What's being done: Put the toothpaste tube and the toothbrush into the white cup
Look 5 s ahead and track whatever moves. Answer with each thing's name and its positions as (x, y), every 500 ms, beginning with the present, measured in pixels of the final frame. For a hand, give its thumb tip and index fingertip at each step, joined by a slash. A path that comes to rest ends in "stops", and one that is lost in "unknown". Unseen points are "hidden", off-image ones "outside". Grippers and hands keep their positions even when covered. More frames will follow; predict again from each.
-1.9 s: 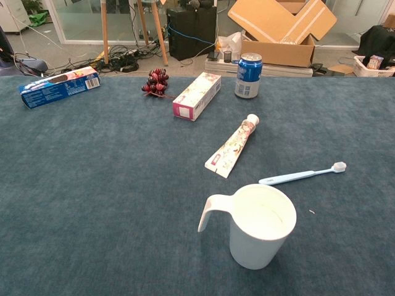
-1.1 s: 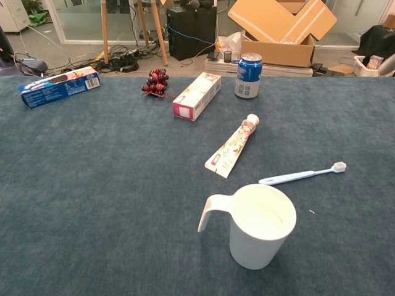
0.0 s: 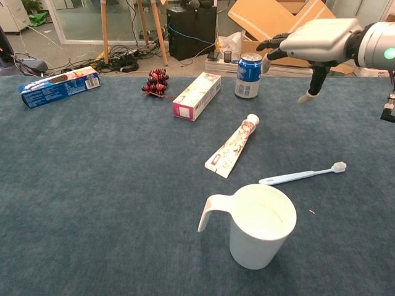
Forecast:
floral toothpaste tube: (232, 147) (232, 147) (232, 147) (232, 147) (232, 147) (231, 147) (232, 142) (241, 131) (267, 104) (310, 82) (337, 100)
five-fingered robot hand: (300, 101)/(264, 73) (280, 115)/(246, 94) (268, 127)/(239, 107) (260, 134)/(235, 118) (253, 137)/(236, 124) (251, 136)/(241, 125) (254, 131)/(247, 119) (261, 120)/(254, 106) (280, 97)/(273, 78) (329, 73)/(321, 51) (374, 81)/(358, 56)

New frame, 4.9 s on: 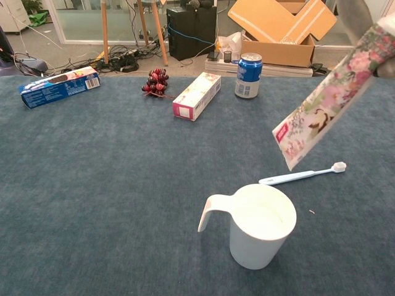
floral toothpaste tube: (338, 92) (333, 130) (320, 149) (302, 148) (297, 165) (291, 181) (279, 189) (270, 195) (264, 198) (248, 201) (241, 202)
five-fingered robot hand: (376, 72)/(361, 46) (363, 120)/(344, 94) (340, 145)/(320, 120) (314, 146)/(296, 122) (309, 161)/(294, 139) (302, 177)/(288, 156) (288, 190)/(274, 169) (276, 199)/(262, 178) (268, 202)/(257, 181) (259, 206)/(235, 181) (256, 201)/(225, 174)

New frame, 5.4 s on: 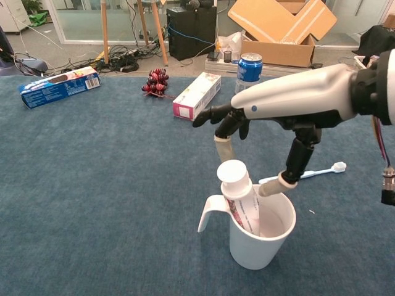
light blue toothbrush: (302, 175) (302, 175) (302, 175) (302, 175) (302, 175) (302, 175) (302, 175) (302, 175) (302, 175) (304, 174) (311, 168)
five-fingered robot hand: (260, 191)/(229, 165) (288, 143)/(241, 110) (298, 124)/(264, 96) (281, 148)/(257, 127) (280, 165)/(258, 146) (285, 177)/(265, 159) (285, 185)/(267, 168) (283, 187)/(269, 172) (282, 185)/(272, 175) (283, 184)/(277, 175) (292, 176)/(287, 166)

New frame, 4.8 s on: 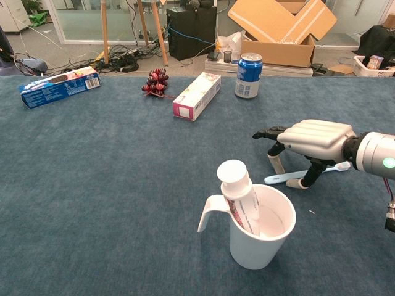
light blue toothbrush: (307, 173) (317, 159) (318, 147) (317, 138) (312, 132) (312, 127) (320, 115) (343, 99) (358, 111) (346, 125) (331, 143)
five-fingered robot hand: (286, 183)/(281, 174) (301, 164)/(295, 154) (309, 148)/(304, 137) (315, 137)/(310, 129) (317, 129)/(312, 121) (317, 124)/(312, 116) (325, 113)/(320, 104) (352, 97)/(343, 86) (384, 99)/(368, 86) (369, 118)/(351, 104) (341, 146)/(325, 134)

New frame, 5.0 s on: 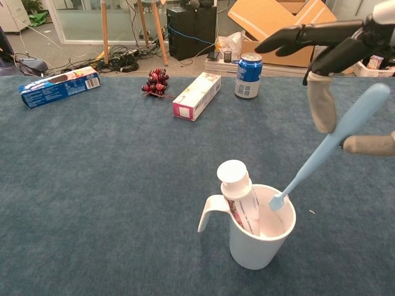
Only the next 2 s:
light blue toothbrush: (333, 141) (303, 169) (289, 181) (293, 199) (296, 208)
five-fingered robot hand: (343, 144)/(327, 132) (311, 169)/(298, 157) (296, 180)/(285, 169) (297, 186)/(259, 158) (335, 140)/(280, 93)

